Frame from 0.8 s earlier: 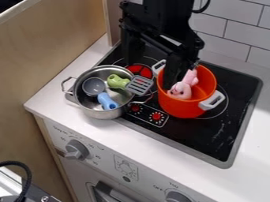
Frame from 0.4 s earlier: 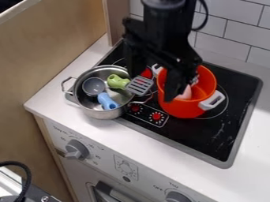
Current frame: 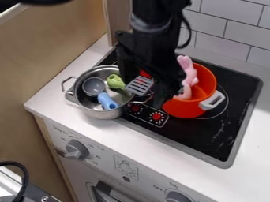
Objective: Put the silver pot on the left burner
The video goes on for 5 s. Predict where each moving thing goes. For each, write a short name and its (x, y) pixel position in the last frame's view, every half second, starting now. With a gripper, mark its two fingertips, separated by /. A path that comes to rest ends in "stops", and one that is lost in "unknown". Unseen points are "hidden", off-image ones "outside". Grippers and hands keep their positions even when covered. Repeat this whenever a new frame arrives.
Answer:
silver pot: (105, 92) (105, 92) (105, 92) (105, 92) (105, 92) (105, 92) (103, 95) (106, 96) (97, 87) (107, 76) (116, 66)
ladle with blue handle: (100, 93) (100, 93) (100, 93) (100, 93) (99, 93) (99, 92) (97, 94) (99, 96) (90, 86) (99, 76) (108, 65)
spatula with green handle: (130, 84) hidden hidden hidden hidden hidden hidden (133, 87) (128, 76) (135, 68) (141, 59)
black robot gripper: (127, 86)/(157, 108) (120, 91)/(148, 117) (116, 96)/(143, 123) (115, 99)/(141, 126) (115, 102)/(141, 129) (115, 105)/(141, 133) (114, 107)/(140, 132) (116, 109)/(127, 123) (108, 101)/(116, 112) (116, 91)/(123, 101) (123, 80)/(130, 91)

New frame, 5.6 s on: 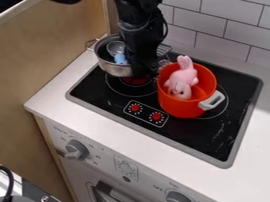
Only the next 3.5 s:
silver pot: (127, 54) (126, 61) (124, 67) (124, 67) (124, 67) stops
ladle with blue handle: (119, 53) (117, 61) (116, 65) stops
spatula with green handle: (149, 49) (148, 53) (147, 57) stops
orange pot: (187, 89) (186, 88) (186, 88) (188, 88) (186, 88) (182, 89) stops
black robot gripper: (132, 67)/(139, 78) (133, 73)/(140, 84) (129, 74)/(143, 89) (126, 65)/(145, 88) (122, 51)/(144, 78) (130, 50)/(154, 76) (132, 54)/(160, 79) (142, 62)/(171, 89)

